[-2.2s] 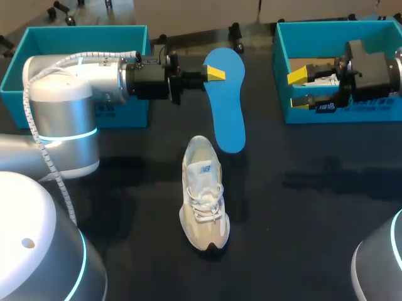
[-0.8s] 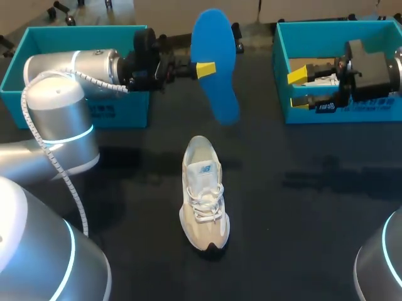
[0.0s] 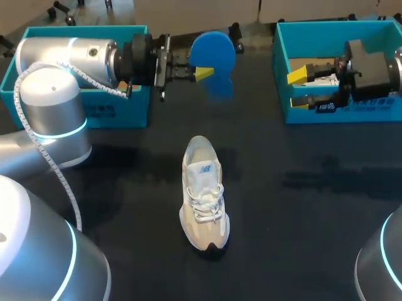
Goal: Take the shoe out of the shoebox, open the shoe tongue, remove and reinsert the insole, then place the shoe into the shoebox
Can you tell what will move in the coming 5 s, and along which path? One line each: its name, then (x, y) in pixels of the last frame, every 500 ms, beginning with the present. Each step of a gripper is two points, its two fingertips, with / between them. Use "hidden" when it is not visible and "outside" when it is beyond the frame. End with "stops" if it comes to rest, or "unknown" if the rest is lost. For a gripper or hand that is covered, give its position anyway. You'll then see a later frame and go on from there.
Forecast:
black and blue insole: (214, 63) (210, 75) (210, 79) (210, 78) (212, 78) (216, 77) (221, 76) (225, 75) (228, 72) stops
robot's left gripper: (214, 67)/(213, 70) (210, 76)/(210, 78) (209, 80)/(209, 82) (209, 83)/(209, 84) (211, 83)/(211, 85) (211, 83)/(211, 85) (218, 81)/(218, 82) (225, 79)/(225, 80) (227, 76)/(227, 77) stops
robot's right gripper: (288, 82)/(291, 102) (288, 82)/(291, 102) (287, 82)/(291, 102) (288, 82)/(291, 102) (286, 82)/(289, 102) (272, 78)/(280, 94) (254, 78)/(259, 88) (239, 80)/(243, 87) (234, 82)/(238, 88) (231, 85)/(233, 89) (233, 89)/(233, 90)

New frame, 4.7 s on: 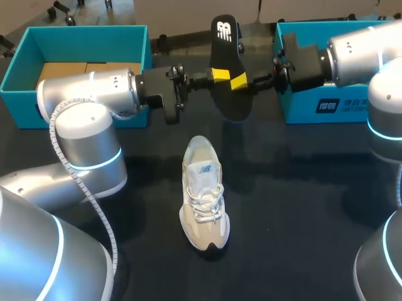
black and blue insole: (229, 71) (230, 71) (237, 67) (240, 64) (240, 61) (239, 59) (239, 59) (239, 55) (234, 56) (228, 63) (225, 69)
robot's left gripper: (229, 76)/(229, 77) (229, 74)/(229, 78) (219, 64)/(217, 81) (207, 63)/(202, 82) (204, 63)/(198, 83) (204, 63)/(198, 83) (203, 62)/(197, 82) (196, 60)/(189, 89) (185, 67)/(175, 101) (182, 86)/(168, 118) (174, 99)/(159, 129)
robot's right gripper: (231, 87)/(233, 90) (233, 88)/(234, 89) (241, 85)/(242, 85) (244, 83)/(245, 84) (242, 81)/(243, 81) (243, 81)/(243, 82) (242, 81)/(243, 82) (244, 79)/(244, 79) (239, 84)/(240, 83) (231, 92)/(232, 92) (229, 96)/(229, 95)

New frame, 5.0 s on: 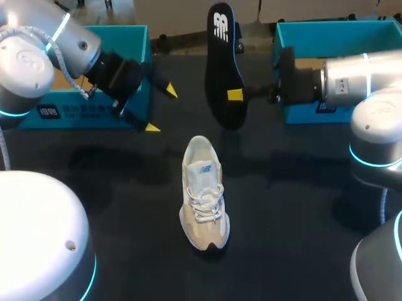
black and blue insole: (225, 69) (222, 72) (219, 77) (214, 83) (208, 89) (202, 95) (198, 104) (194, 113) (193, 122) (193, 130) (195, 134)
robot's left gripper: (174, 99)/(159, 129) (170, 111)/(158, 141) (169, 115)/(157, 144) (163, 121)/(156, 147) (166, 131)/(160, 156) (164, 136)/(159, 162) stops
robot's right gripper: (229, 96)/(229, 95) (225, 100)/(226, 99) (225, 103)/(225, 102) (218, 112)/(218, 112) (208, 120)/(208, 119) (205, 121)/(206, 120) (200, 130)/(201, 129) (198, 137)/(198, 137) (196, 147)/(196, 146) (196, 155)/(196, 155) (197, 162)/(197, 161)

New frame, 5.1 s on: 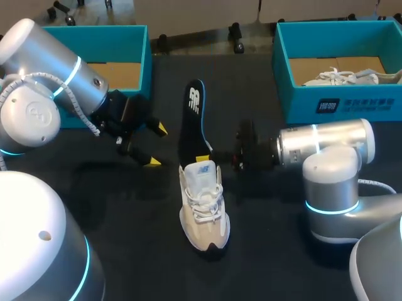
black and blue insole: (195, 134) (196, 134) (197, 137) (197, 136) (197, 136) (197, 136) (197, 137) (196, 136) (196, 138) (196, 143) (198, 144)
robot's right gripper: (197, 162)/(197, 161) (198, 161)/(198, 160) (196, 161)/(198, 158) (197, 162)/(197, 161) (197, 166)/(197, 165) (198, 163)/(199, 160) (198, 160)/(201, 156) (200, 154)/(201, 152) (200, 157)/(201, 156) (199, 164)/(200, 164) (200, 158)/(203, 152)

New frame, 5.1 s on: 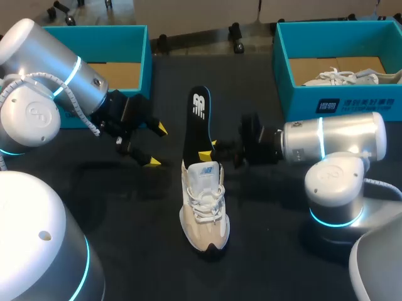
black and blue insole: (199, 144) (198, 148) (196, 155) (197, 157) (199, 158) (198, 161) (198, 169) (200, 172) (200, 173) (199, 181) (199, 183)
robot's right gripper: (200, 156)/(203, 150) (199, 151)/(200, 150) (197, 160)/(197, 159) (197, 164)/(197, 163) (198, 153)/(199, 151) (198, 156)/(198, 155) (197, 167)/(197, 167) (197, 167)/(198, 165) (197, 159)/(198, 159) (196, 169)/(196, 169) (195, 169)/(196, 167)

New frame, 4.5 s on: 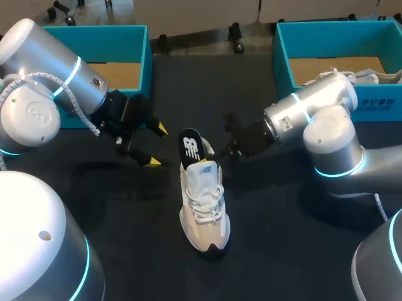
black and blue insole: (199, 181) (199, 183) (199, 185) (200, 187) (201, 190) (202, 190) (201, 195) stops
robot's right gripper: (196, 169)/(196, 169) (195, 169)/(196, 167) (198, 159)/(198, 158) (197, 169)/(197, 169) (197, 170)/(198, 169) (200, 160)/(200, 160) (197, 170)/(197, 169) (196, 171)/(197, 170) (197, 162)/(200, 160) (202, 148)/(205, 146) (208, 142)/(208, 141)

